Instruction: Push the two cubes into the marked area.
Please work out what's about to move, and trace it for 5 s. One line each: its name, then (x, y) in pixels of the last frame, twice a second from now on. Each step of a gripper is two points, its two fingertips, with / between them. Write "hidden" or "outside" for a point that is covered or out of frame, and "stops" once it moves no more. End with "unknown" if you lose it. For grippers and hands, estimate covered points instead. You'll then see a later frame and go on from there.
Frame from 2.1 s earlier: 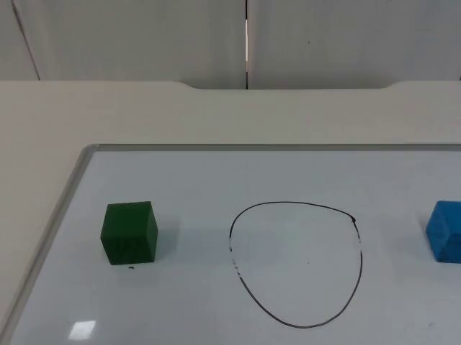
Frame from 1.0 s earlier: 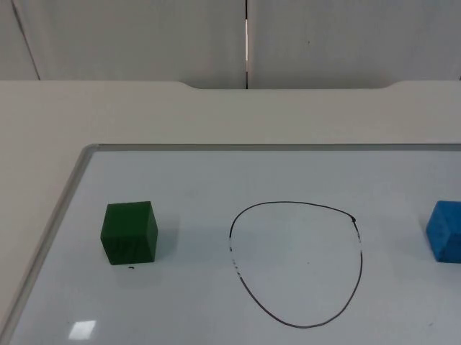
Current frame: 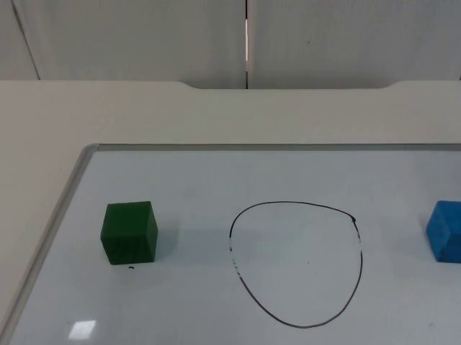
green cube: (129, 233) (129, 233) (129, 233) (129, 233) (129, 233) (129, 233) (129, 233) (132, 233) (136, 233) (140, 234) (154, 230)
robot's left gripper: outside outside outside outside (31, 206)/(31, 206) (37, 226)/(37, 226) (78, 226)/(78, 226) (85, 242)/(86, 242) (101, 244)/(102, 244) (114, 247)/(114, 247) (130, 241)/(130, 241)

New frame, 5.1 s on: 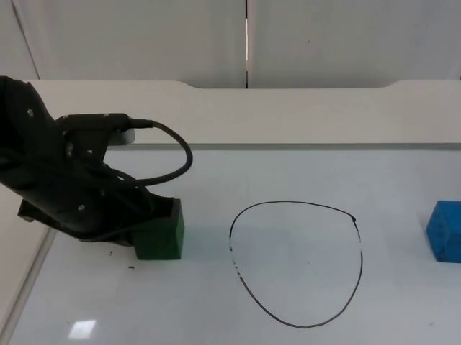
green cube: (158, 229) (179, 229) (186, 230) (194, 231) (205, 232) (213, 234) (220, 235) (232, 236) (250, 239) (267, 242) (272, 242)
robot's left gripper: (133, 238)/(133, 238) (153, 234)/(153, 234) (160, 236)/(160, 236) (167, 236)/(168, 236) (179, 239)/(179, 239) (186, 239)/(186, 239) (190, 249)/(190, 249) (222, 237)/(222, 237) (227, 244)/(227, 244) (241, 251)/(241, 251) (243, 240)/(243, 240)

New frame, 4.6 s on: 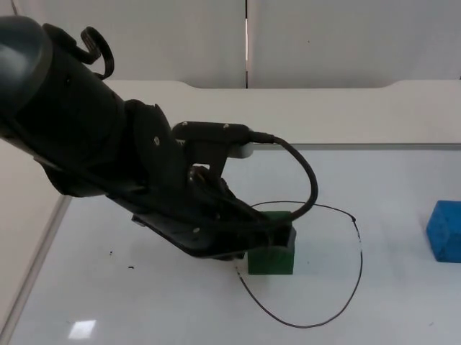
robot's left gripper: (242, 252)/(242, 252) (245, 239)/(245, 239) (247, 241)/(247, 241) (243, 215)/(243, 215) (142, 204)/(142, 204) outside outside outside stops

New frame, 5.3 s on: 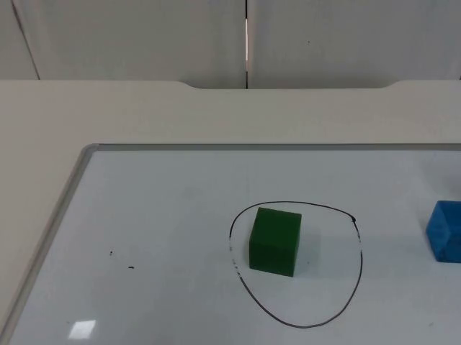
blue cube: (452, 231) (452, 231) (447, 232) (439, 232) (427, 233) (412, 234) (410, 234) (392, 236) (372, 237) (361, 237) (353, 238)
robot's right gripper: outside outside outside outside outside (456, 219)/(456, 219) (451, 218)/(452, 218) (432, 219)/(433, 219) (414, 225)/(415, 225) (411, 239)/(411, 239) (397, 243)/(398, 243)

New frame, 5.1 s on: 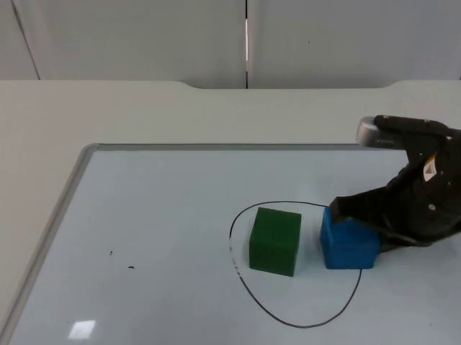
blue cube: (351, 238) (330, 240) stops
robot's right gripper: (388, 241)/(388, 241) (364, 237)/(364, 237) (379, 222)/(379, 222) outside outside stops

